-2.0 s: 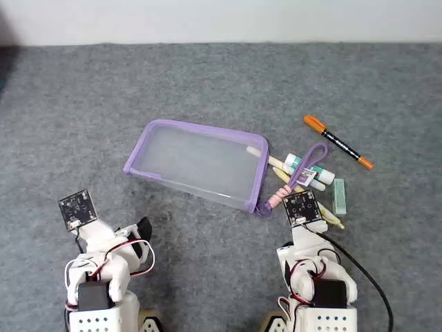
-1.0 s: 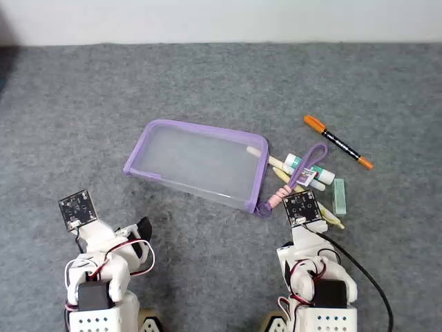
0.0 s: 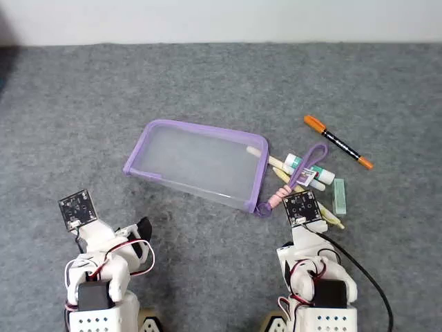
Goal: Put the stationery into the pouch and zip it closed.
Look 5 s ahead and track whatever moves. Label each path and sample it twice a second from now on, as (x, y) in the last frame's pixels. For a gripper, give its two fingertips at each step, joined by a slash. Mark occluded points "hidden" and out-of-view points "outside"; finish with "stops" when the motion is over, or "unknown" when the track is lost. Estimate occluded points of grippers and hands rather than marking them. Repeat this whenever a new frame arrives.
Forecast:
translucent purple zip pouch: (198, 165) (198, 165) (198, 165) (198, 165) (198, 165) (198, 165) (197, 165) (194, 165) (193, 156) (191, 149) (176, 155)
right gripper: (296, 239)/(305, 237) (299, 234)/(310, 231) (304, 225)/(316, 218) (302, 208)/(313, 194) (287, 197)/(292, 175) (280, 198)/(283, 177) (275, 200)/(279, 186) (271, 198)/(275, 191) (266, 181)/(270, 174) (257, 168)/(263, 162) (228, 181)/(234, 175)

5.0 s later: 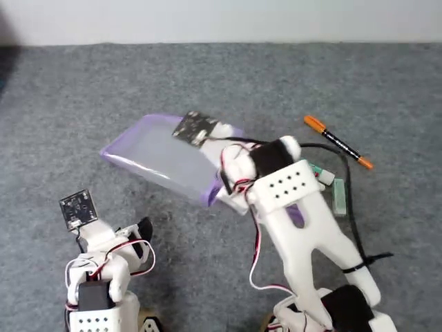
translucent purple zip pouch: (175, 156) (166, 158) (164, 155) (165, 155) (164, 156) (160, 154) (153, 137) (152, 135) stops
left gripper: (119, 228)/(147, 217) (95, 207)/(142, 187) (72, 198)/(123, 172) (49, 206)/(97, 174) (45, 209)/(86, 183) (78, 200)/(83, 199) (108, 199)/(117, 199) (114, 183)/(154, 178) (131, 175)/(170, 176) (129, 172)/(167, 169) (134, 169)/(170, 172)
right gripper: (227, 182)/(232, 176) (207, 188)/(213, 182) (204, 181)/(210, 175) (206, 184)/(212, 178) (207, 188)/(213, 181) (196, 185)/(202, 178) (180, 165)/(185, 159) (177, 163)/(182, 156) (177, 164)/(182, 157) (177, 160)/(182, 154) (178, 160)/(184, 153)

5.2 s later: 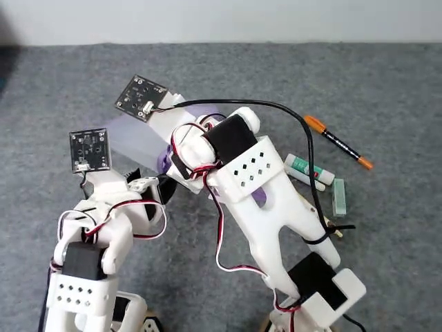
translucent purple zip pouch: (153, 134) (151, 133) (153, 130) (173, 135) (176, 141) (179, 146) (180, 148) (181, 148) (177, 165) (173, 186) (170, 191)
left gripper: (139, 168)/(175, 177) (130, 167)/(161, 162) (132, 170)/(149, 167) (132, 169)/(144, 167) (128, 173)/(137, 171) (124, 177)/(131, 175) (127, 175)/(134, 173) (132, 172)/(140, 171) (131, 187)/(139, 186) (128, 206)/(135, 205) (124, 209)/(131, 208)
right gripper: (179, 160)/(184, 154) (174, 165)/(179, 159) (168, 171)/(174, 164) (176, 168)/(181, 162) (193, 176)/(199, 169) (211, 183)/(217, 176) (217, 183)/(222, 176) (219, 182)/(224, 174) (244, 172)/(252, 162) (281, 169)/(292, 162) (286, 186)/(303, 172)

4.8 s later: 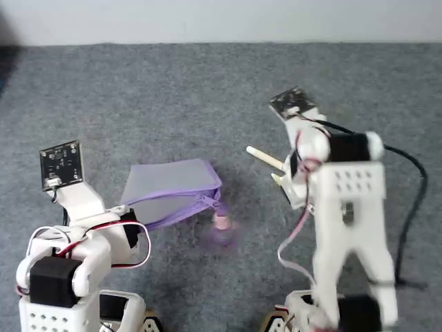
translucent purple zip pouch: (170, 192) (170, 190) (170, 189) (170, 188) (171, 182) (171, 179) stops
yellow pen: (308, 205) (308, 205) (294, 213) (304, 206) (251, 190) (187, 158) (162, 157) (160, 171) (152, 177) (147, 181) (146, 180)
left gripper: (124, 209)/(131, 208) (124, 210)/(131, 209) (124, 209)/(131, 208) (124, 209)/(131, 208) (125, 189)/(132, 190) (126, 179)/(133, 180) (126, 177)/(133, 178) stops
right gripper: (291, 181)/(307, 169) (279, 193)/(296, 176) (271, 198)/(280, 191) (276, 183)/(284, 177) (241, 166)/(255, 161) (182, 138)/(199, 134) (155, 151)/(171, 144) (202, 173)/(220, 166) (278, 180)/(301, 177) (325, 184)/(349, 184) (330, 185)/(350, 186)

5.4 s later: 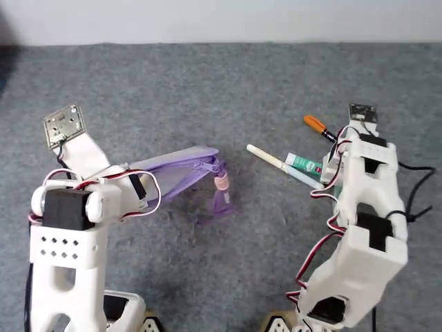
pale green eraser: (341, 194) (344, 193) (312, 197) (231, 147) (202, 156) (173, 166) (168, 167) (164, 175) (153, 181) stops
right gripper: (334, 187)/(350, 188) (337, 179)/(352, 181) (305, 178)/(321, 177) (213, 138)/(232, 129) (188, 155)/(206, 139) (162, 172)/(180, 148) (169, 159)/(182, 145) (173, 172)/(180, 167) (224, 145)/(229, 141) (260, 146)/(272, 137) (289, 156)/(311, 142)

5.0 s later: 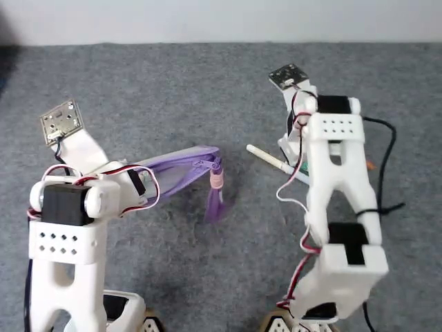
translucent purple zip pouch: (171, 174) (171, 174) (171, 174) (171, 174) (171, 174) (172, 167) (172, 165) (173, 167) (172, 165) stops
green and white glue stick: (311, 166) (313, 169) (316, 171) (324, 165) (326, 190) (231, 154) (171, 143) (162, 153) hidden hidden hidden
right gripper: (289, 156)/(311, 142) (296, 162)/(311, 151) (302, 166)/(312, 157) (309, 155)/(320, 147) (315, 176)/(329, 170) (216, 152)/(242, 146) (155, 139)/(180, 129) (147, 151)/(169, 137) (169, 137)/(187, 125) (212, 145)/(230, 134) (258, 160)/(278, 149)

